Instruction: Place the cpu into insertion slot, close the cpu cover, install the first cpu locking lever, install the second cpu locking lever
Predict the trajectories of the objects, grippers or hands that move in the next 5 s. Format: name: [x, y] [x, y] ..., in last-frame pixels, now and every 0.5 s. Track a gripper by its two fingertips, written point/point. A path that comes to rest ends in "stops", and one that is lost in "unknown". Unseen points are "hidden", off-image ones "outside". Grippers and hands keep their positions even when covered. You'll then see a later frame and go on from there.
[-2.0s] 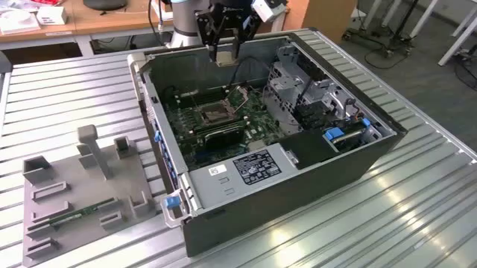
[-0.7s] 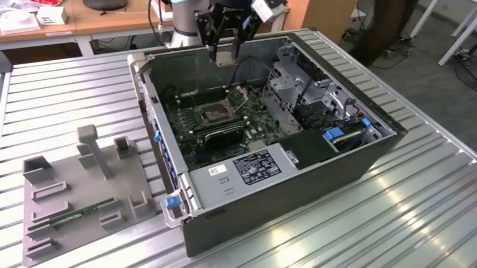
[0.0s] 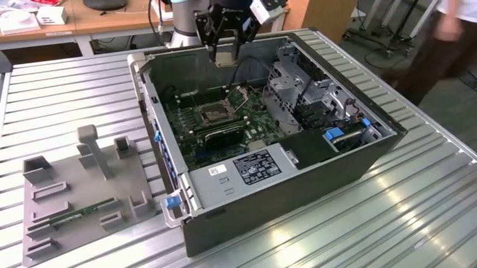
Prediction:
gripper: [233, 61]/[214, 63] [233, 62]/[214, 63] [234, 63]/[215, 63] [235, 64]/[215, 63] [235, 65]/[216, 63] [236, 66]/[216, 63] [236, 67]/[217, 63] [237, 68]/[218, 63] stops

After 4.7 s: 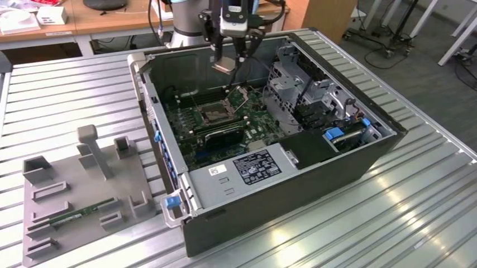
gripper: [237, 71]/[220, 64] [237, 72]/[221, 64] [237, 74]/[222, 65] [237, 75]/[224, 65] [237, 76]/[225, 66] [237, 77]/[226, 67] [236, 78]/[227, 67] [235, 79]/[227, 68] [235, 79]/[227, 68] [234, 80]/[226, 69] [230, 82]/[222, 70]

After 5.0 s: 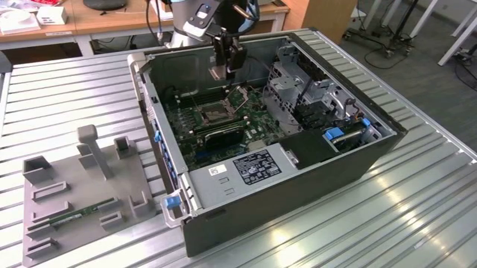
square silver CPU: [219, 72] [219, 75] [219, 78] [219, 80] [219, 82] [218, 83] [218, 85] [219, 86] [220, 89] [220, 91] [220, 93]
gripper: [230, 82]/[222, 70] [230, 84]/[222, 73] [229, 87]/[221, 76] [229, 90]/[221, 78] [229, 91]/[221, 79] [229, 92]/[221, 80] [229, 93]/[221, 81] [229, 94]/[221, 83] [230, 97]/[222, 85] [230, 100]/[223, 88] [229, 102]/[222, 91]

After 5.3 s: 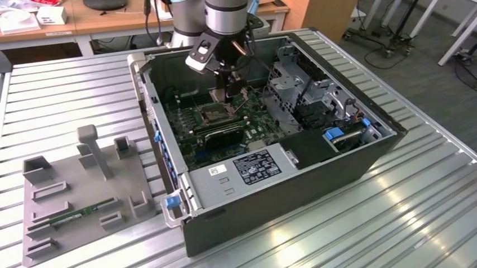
square silver CPU: [219, 95] [218, 95] [217, 96] [216, 98] [216, 100] [216, 101] [216, 103] [216, 104] [215, 105] stops
gripper: [229, 104]/[222, 92] [227, 104]/[220, 92] [225, 104]/[219, 93] [225, 106]/[218, 95] [224, 108]/[218, 97] [224, 108]/[218, 97] [224, 110]/[218, 99] [224, 111]/[218, 100] [223, 112]/[217, 101] stops

